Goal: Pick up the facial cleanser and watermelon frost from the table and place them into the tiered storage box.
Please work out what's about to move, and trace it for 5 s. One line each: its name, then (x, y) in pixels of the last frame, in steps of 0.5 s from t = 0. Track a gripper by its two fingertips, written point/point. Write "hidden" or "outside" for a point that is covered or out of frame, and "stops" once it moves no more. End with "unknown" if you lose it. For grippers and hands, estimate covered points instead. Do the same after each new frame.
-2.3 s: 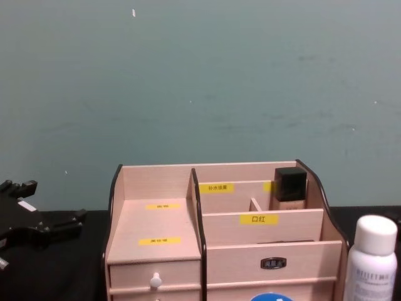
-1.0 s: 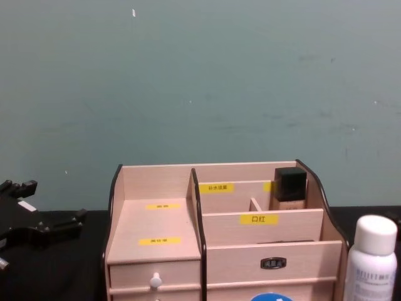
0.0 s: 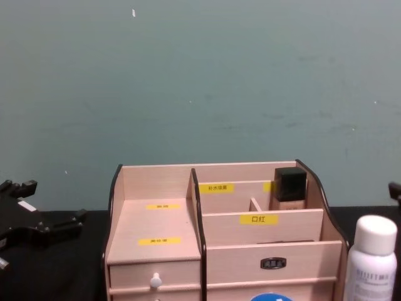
robot's right gripper: (396, 189)/outside outside outside outside outside outside (383, 278)/outside (359, 279)/(396, 250) (339, 278)/(376, 250) (326, 274)/(362, 247) (327, 272)/(359, 248)

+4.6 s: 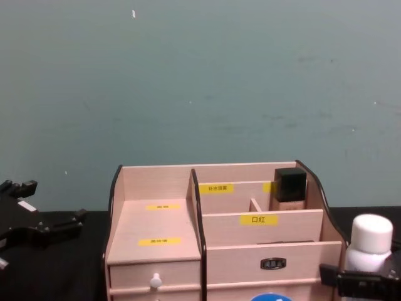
white spray bottle: (366, 288) (367, 288) (366, 289) (358, 253) (350, 216) (332, 180) (282, 153) (250, 145) (238, 145) (232, 149) (229, 157)
robot's right gripper: (325, 274)/(361, 247) (328, 271)/(358, 249) (333, 267)/(354, 252) (334, 265)/(356, 249) (335, 224)/(356, 209) (297, 156)/(318, 144) (246, 127)/(268, 118) (221, 126)/(243, 118) (211, 127)/(233, 118) (206, 131)/(228, 123) (200, 140)/(221, 131)

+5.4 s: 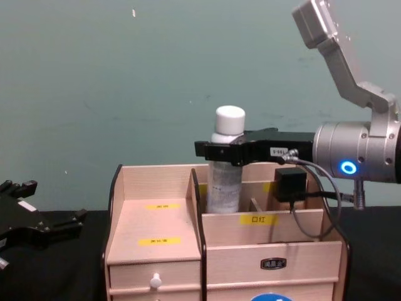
white spray bottle: (226, 164) (225, 173) (224, 182) (223, 190) stops
robot's right gripper: (200, 148)/(221, 139) (201, 164)/(221, 155) (199, 176)/(219, 166) (196, 178)/(224, 164) (200, 167)/(234, 151) (213, 151)/(248, 132) (254, 199)/(288, 169) (298, 300)/(329, 255) outside/(334, 296) outside/(312, 297) outside/(305, 290)

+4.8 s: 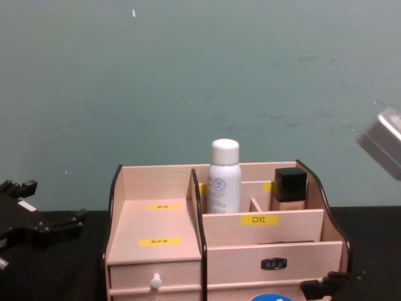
clear jar with blue lid: (270, 300) (270, 300) (270, 300) (270, 300) (270, 300) (270, 300) (269, 300) (255, 294) (224, 270) (196, 247) (175, 228)
robot's right gripper: outside/(307, 291) outside/(301, 289) outside/(293, 289) outside/(285, 293) outside/(284, 294) outside/(279, 299) outside/(279, 298) outside/(271, 274) (205, 261)/(230, 231) (176, 242)/(202, 213) (157, 220)/(183, 194)

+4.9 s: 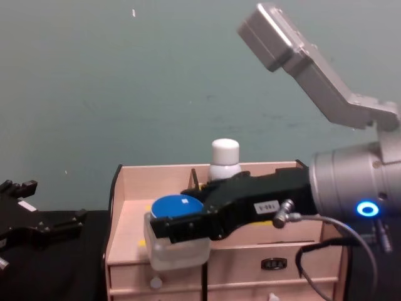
clear jar with blue lid: (177, 233) (165, 208) (158, 209) (160, 209) (159, 214) stops
robot's right gripper: (160, 227)/(186, 200) (148, 201)/(175, 178) (140, 201)/(167, 180) (142, 201)/(169, 181) (140, 203)/(173, 178) (138, 197)/(176, 170) (150, 137)/(193, 114) (245, 96)/(289, 79) (332, 104)/(380, 89) (351, 136)/(398, 122) (352, 167)/(398, 153)

